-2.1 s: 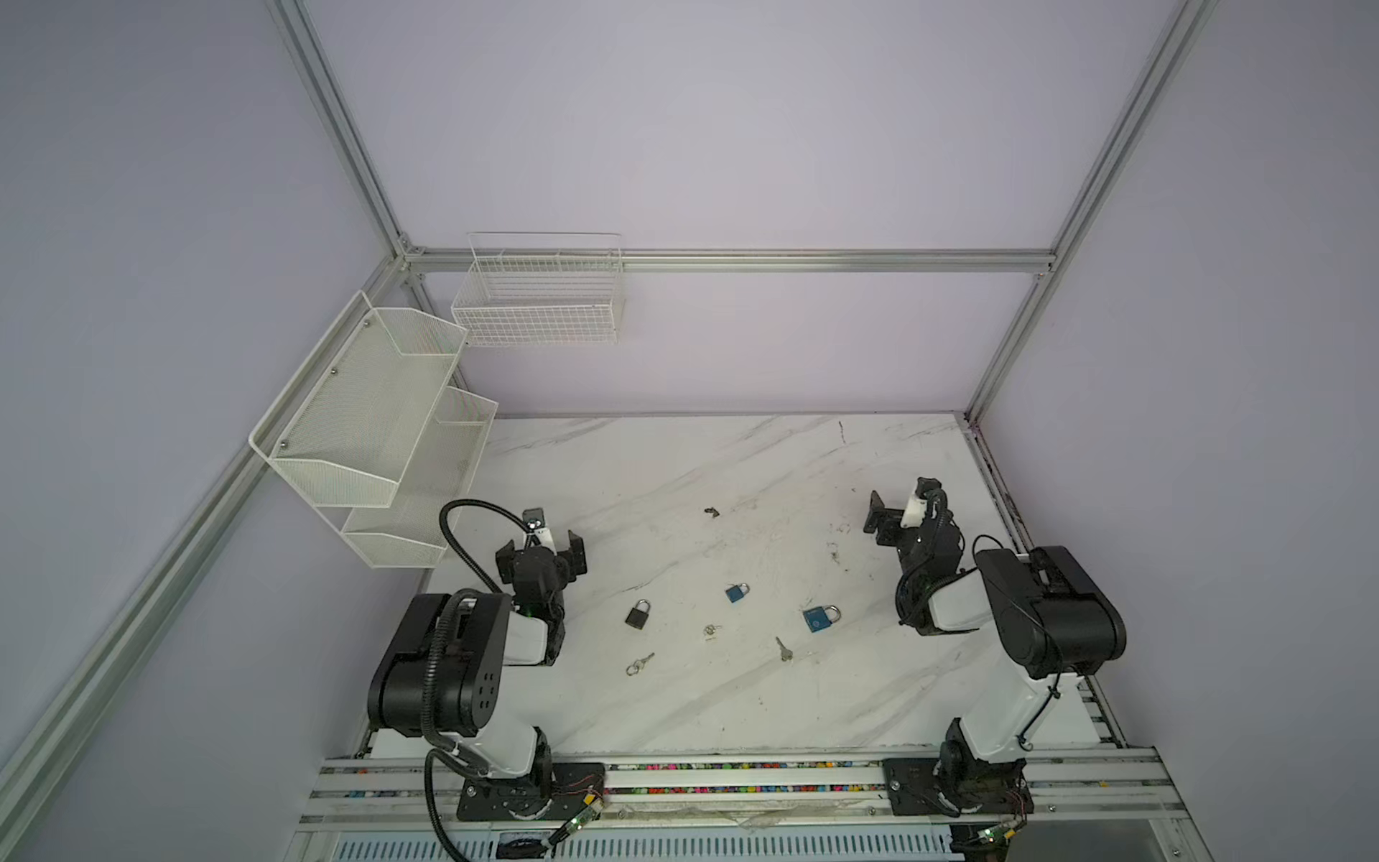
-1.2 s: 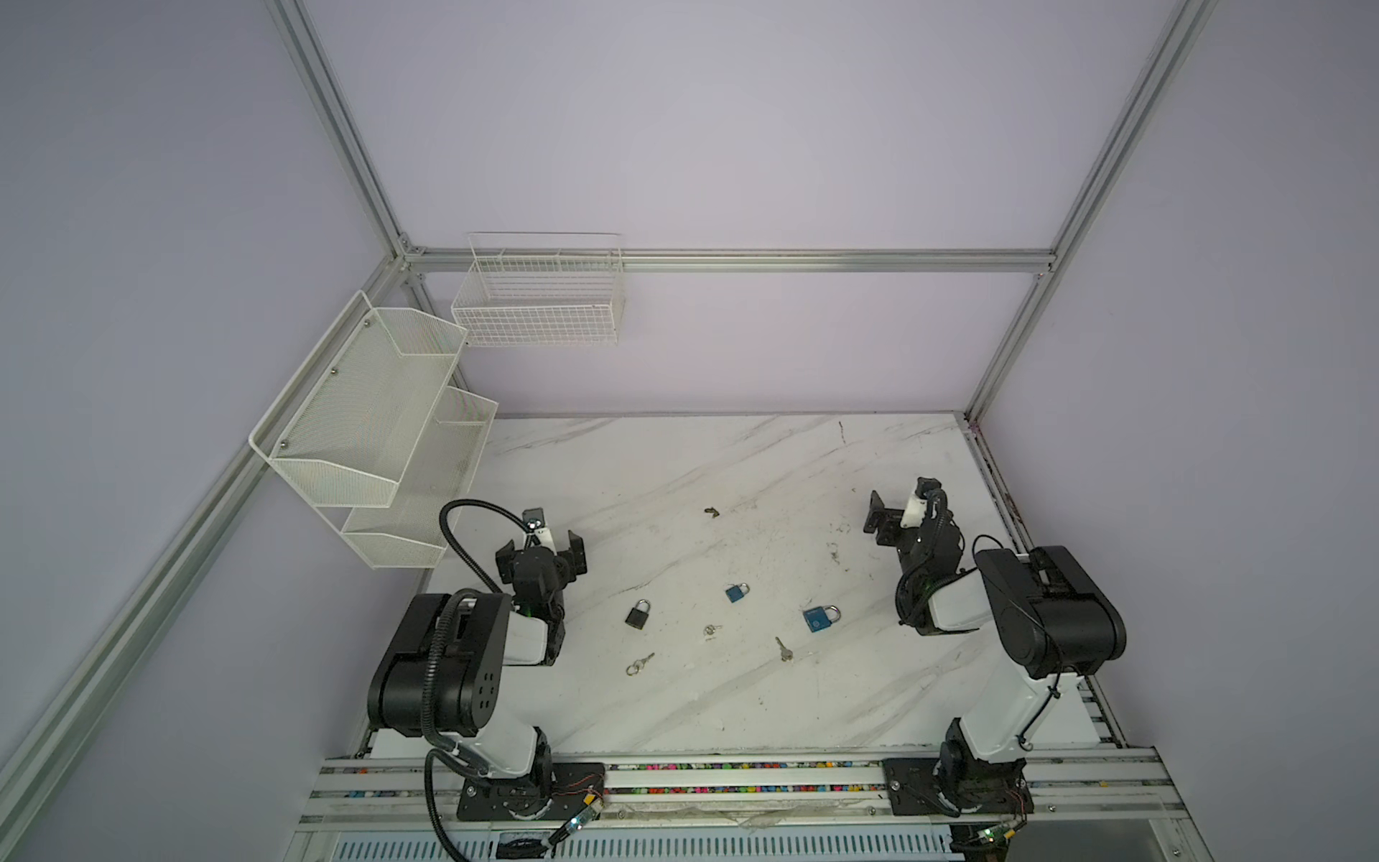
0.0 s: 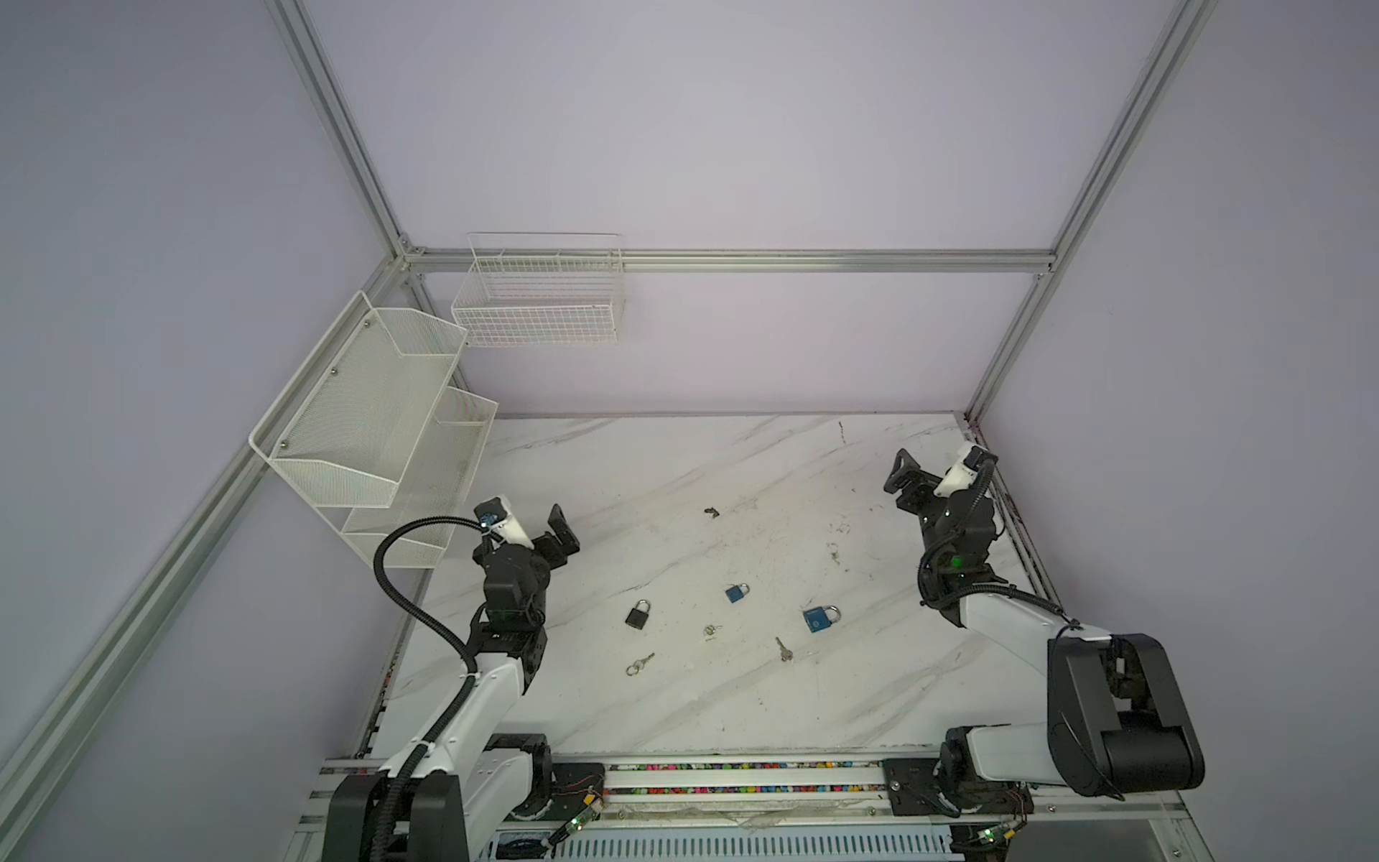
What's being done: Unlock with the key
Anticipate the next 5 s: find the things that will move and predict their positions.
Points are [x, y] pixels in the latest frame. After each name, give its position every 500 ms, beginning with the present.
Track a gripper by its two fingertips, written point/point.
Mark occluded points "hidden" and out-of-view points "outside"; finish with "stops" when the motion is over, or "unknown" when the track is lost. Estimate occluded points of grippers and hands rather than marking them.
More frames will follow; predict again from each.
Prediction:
silver key: [784, 649] [784, 649] [784, 649] [784, 649] hidden hidden hidden hidden hidden [756, 586] [744, 571]
robot's left gripper: [503, 527]/[556, 507] [520, 541]/[564, 512] [593, 555]/[636, 535] [649, 586]/[695, 573] [669, 594]/[715, 582] [672, 593]/[717, 579] [672, 592]/[717, 578] [672, 597]/[718, 583] [673, 593]/[717, 577] [665, 579]/[704, 557] [684, 551]/[715, 532]
robot's right gripper: [901, 452]/[947, 470] [877, 476]/[914, 503] [818, 510]/[860, 532] [787, 579]/[828, 595] [780, 631]/[811, 644] [778, 652]/[800, 661] [780, 654]/[793, 659] [783, 655]/[789, 657] [781, 650]/[783, 651] [766, 612]/[768, 612] [746, 577]/[747, 577]

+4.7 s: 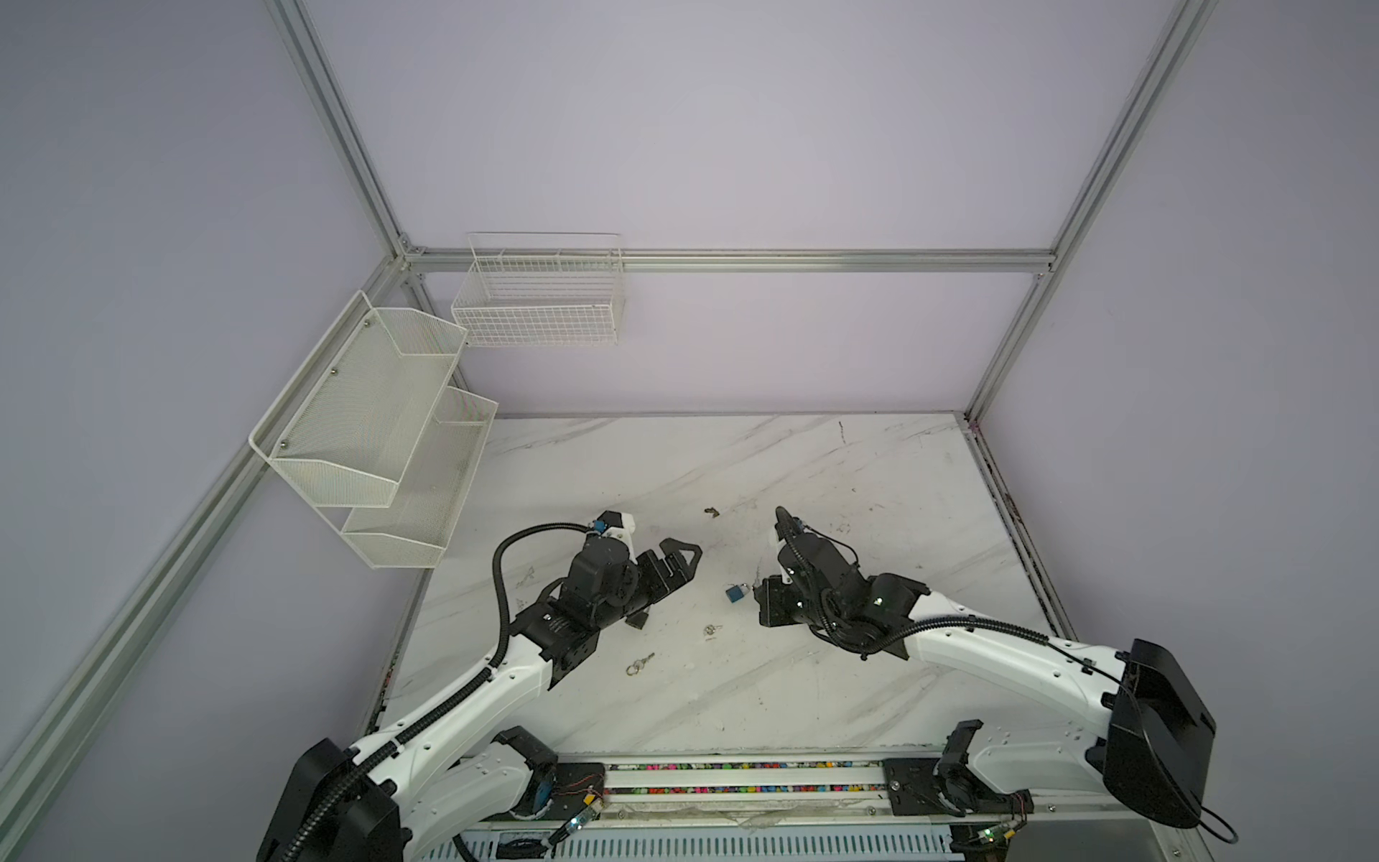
silver key: [756, 586] [736, 561] [727, 552] [724, 550] [722, 550] [721, 533] [731, 491] [745, 476] stops
robot's left gripper: [663, 575]/[700, 551] [699, 540]/[725, 527] [717, 538]/[730, 533] [728, 534]/[733, 533] [726, 538]/[726, 537] [721, 524]/[722, 523] [727, 463]/[727, 463] [748, 462]/[748, 462] stops
robot's right gripper: [757, 594]/[758, 594] [738, 570]/[739, 569] [727, 564]/[728, 563] [726, 564]/[727, 563] [727, 563]/[728, 562] [720, 556]/[745, 541] [755, 504]/[774, 497] [749, 489]/[754, 487] stops

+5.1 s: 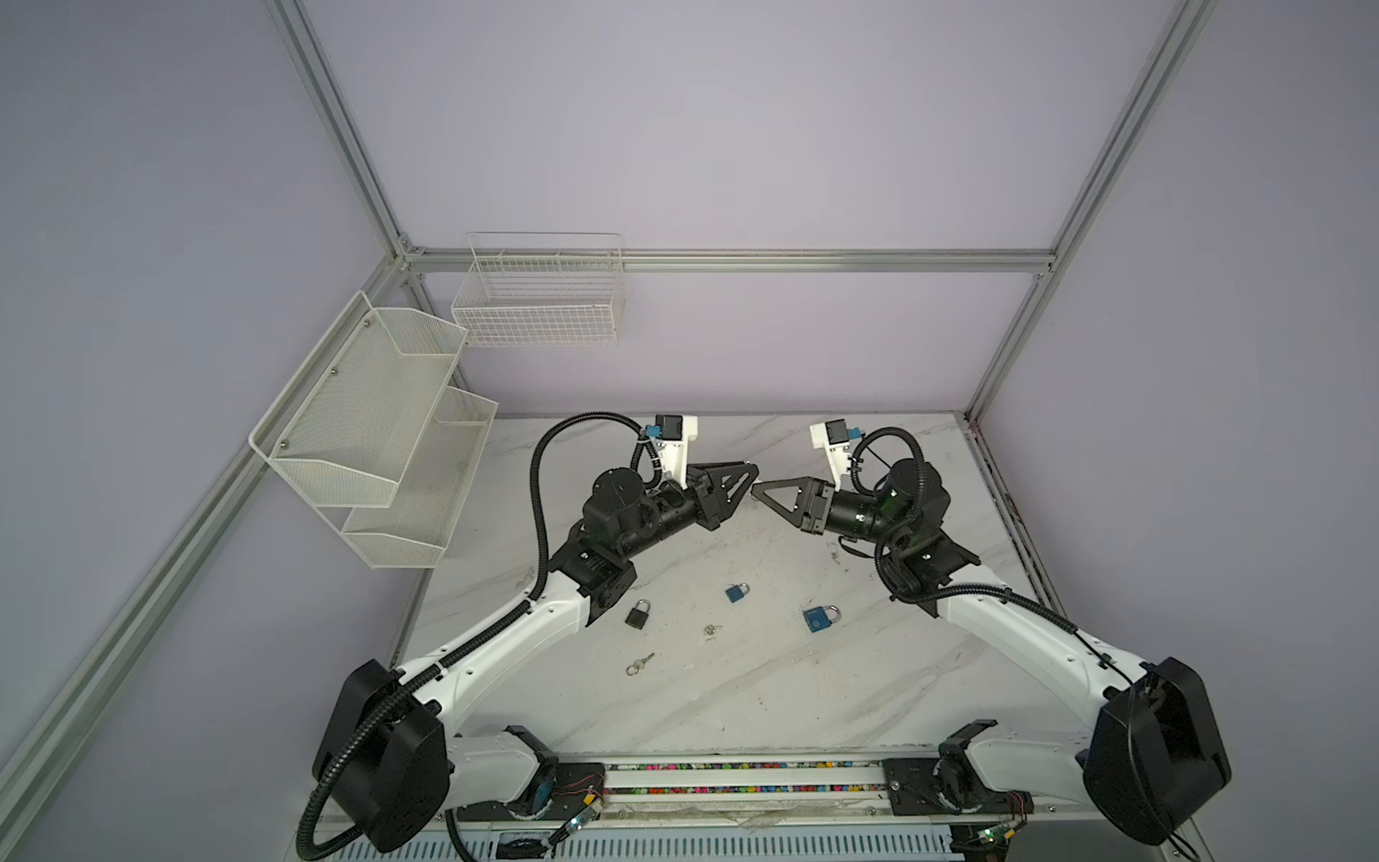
silver key: [754, 478] [819, 473] [854, 491] [886, 509] [888, 511] [888, 511] [888, 511] [888, 511] [891, 510] [894, 509] [877, 514]
robot's left gripper: [745, 465]/[756, 469] [727, 484]/[753, 492] [790, 556]/[818, 580] [812, 589]/[833, 620] [811, 598]/[828, 627] [799, 589]/[819, 615] [801, 596]/[824, 618] [805, 599]/[826, 619] [805, 601]/[822, 618] [801, 597]/[816, 607] [760, 530]/[778, 527]
robot's right gripper: [755, 488]/[756, 488] [829, 482]/[830, 482] [870, 509]/[872, 510] [886, 517]/[887, 519] stops

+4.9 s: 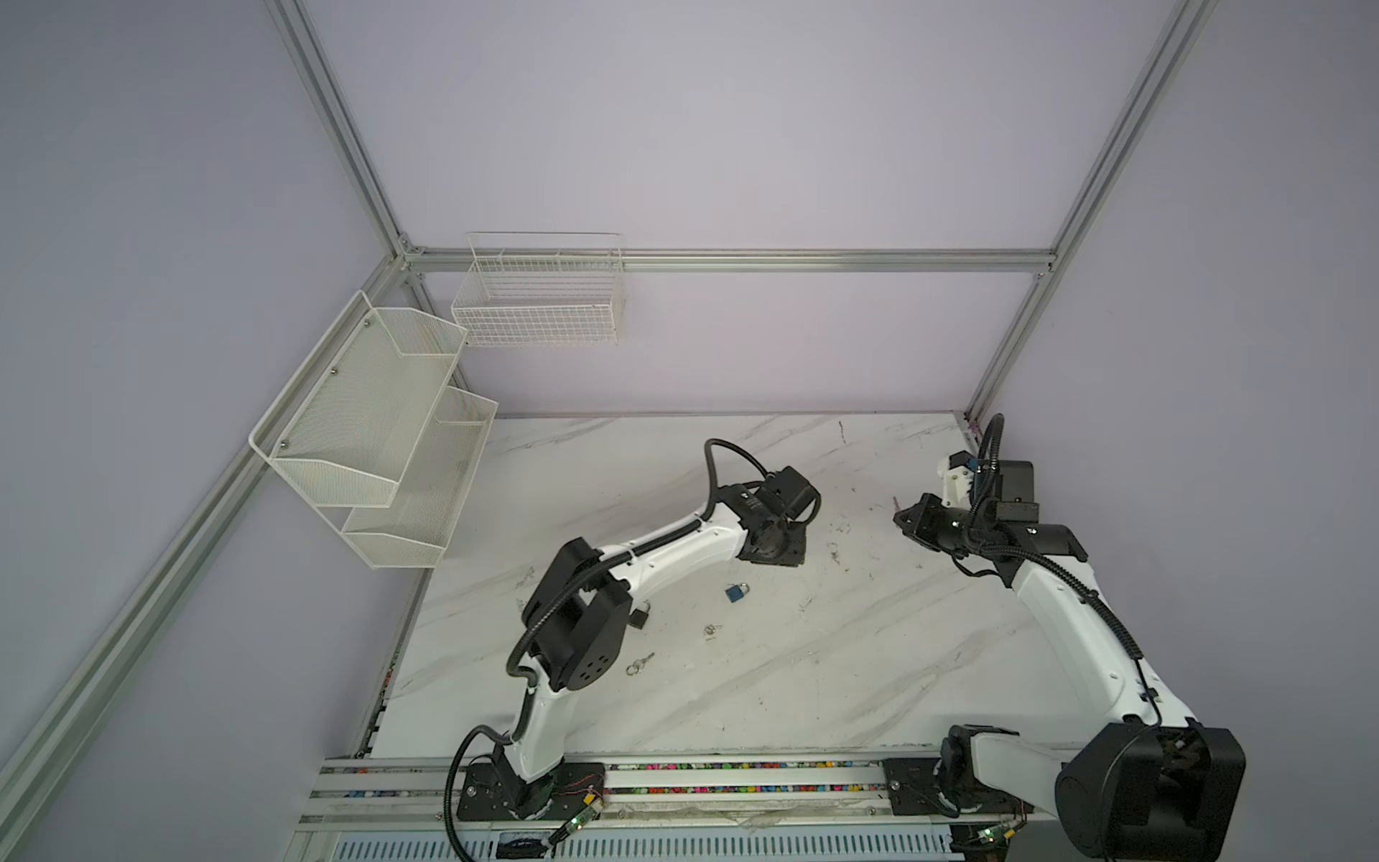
silver key: [896, 509] [825, 530] [754, 552] [739, 550] [739, 550] [737, 548] [737, 544] [739, 541] [738, 539] [731, 532] [723, 537]
robot's left gripper: [776, 553]/[794, 554] [738, 529]/[753, 520] [726, 529]/[740, 518] [719, 532]/[734, 522] [719, 532]/[734, 521] [719, 530]/[733, 520] [720, 528]/[733, 517] [720, 526]/[733, 515] [718, 533]/[731, 520] [710, 529]/[719, 514] [700, 526]/[709, 509]
robot's right gripper: [895, 518]/[897, 519] [829, 541]/[831, 541] [756, 564]/[757, 565] [741, 556]/[742, 557] [740, 556]/[741, 557] [738, 555]/[739, 556] [739, 549]/[740, 550] [742, 543]/[744, 544] [744, 546]/[746, 546] [735, 537]/[737, 537] [726, 541]/[728, 541]

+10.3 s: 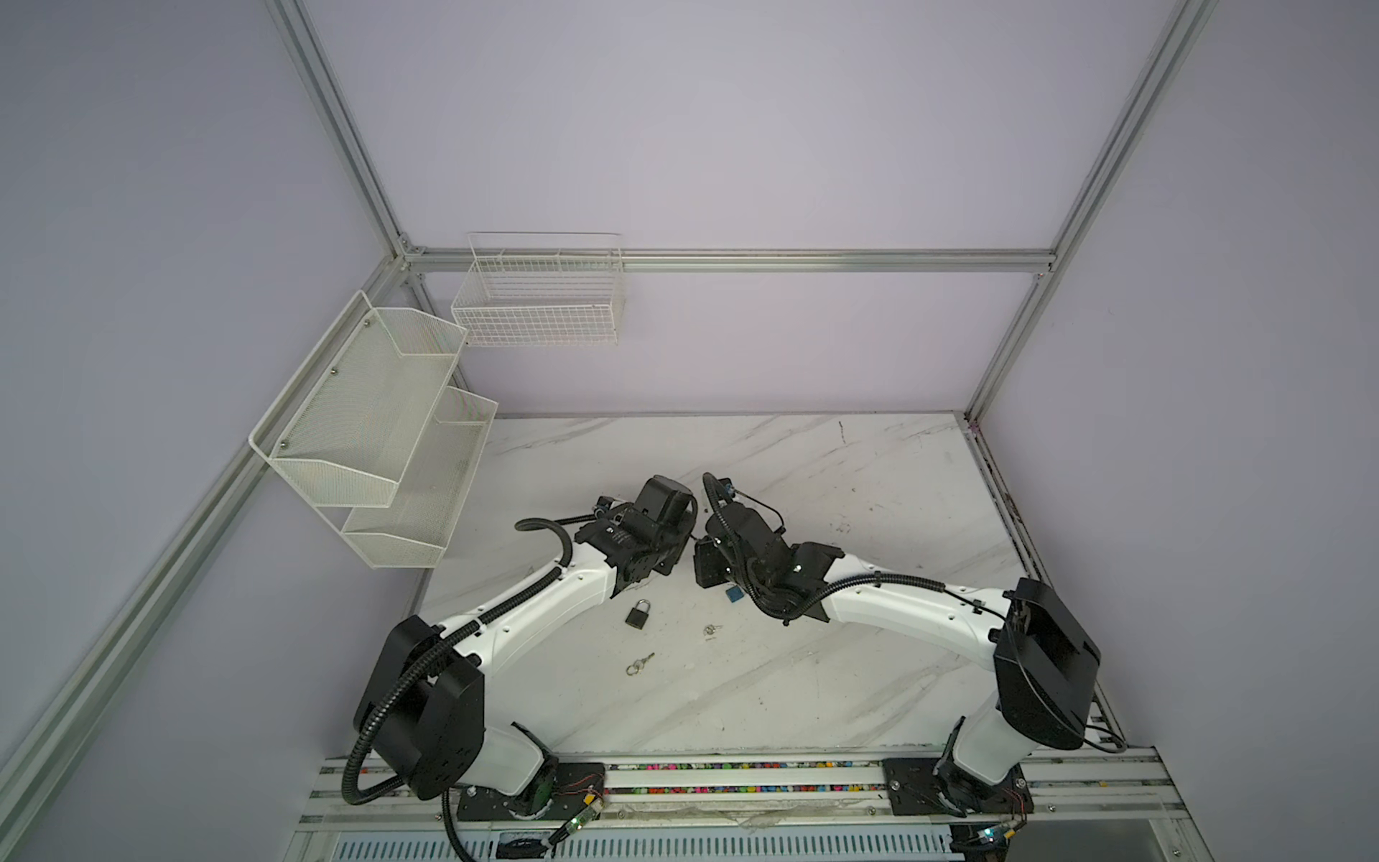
silver key: [696, 539] [689, 539] [685, 537] [683, 539] [677, 538] [670, 534] stops
robot's left gripper: [681, 540]/[689, 523] [677, 538]/[684, 521] [668, 537]/[675, 520] [665, 538]/[671, 521] [658, 534]/[664, 517] [653, 533]/[659, 516] stops
robot's right gripper: [696, 546]/[698, 546] [692, 545]/[694, 545] [684, 543]/[686, 543] [682, 547]/[684, 546] [677, 543]/[679, 543] stops

